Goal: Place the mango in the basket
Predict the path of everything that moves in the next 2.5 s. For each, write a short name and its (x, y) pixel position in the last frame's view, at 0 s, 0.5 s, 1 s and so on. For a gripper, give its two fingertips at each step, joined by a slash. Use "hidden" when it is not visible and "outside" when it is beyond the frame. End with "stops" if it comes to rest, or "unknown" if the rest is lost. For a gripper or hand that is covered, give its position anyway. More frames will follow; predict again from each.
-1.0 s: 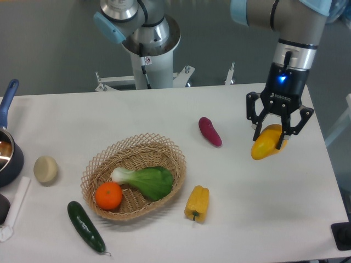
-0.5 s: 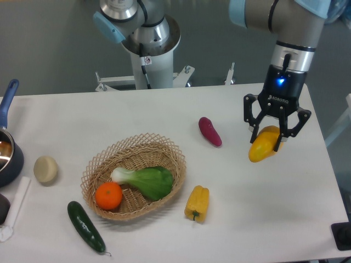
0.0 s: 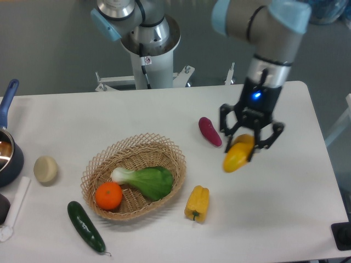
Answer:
yellow mango: (239, 153) (178, 169) (140, 163) (137, 157) stops
gripper: (250, 157)/(240, 153) (191, 174)/(183, 170) (148, 167)/(141, 162) (153, 173)/(130, 154) (183, 178)/(157, 160) (270, 161)/(238, 147)

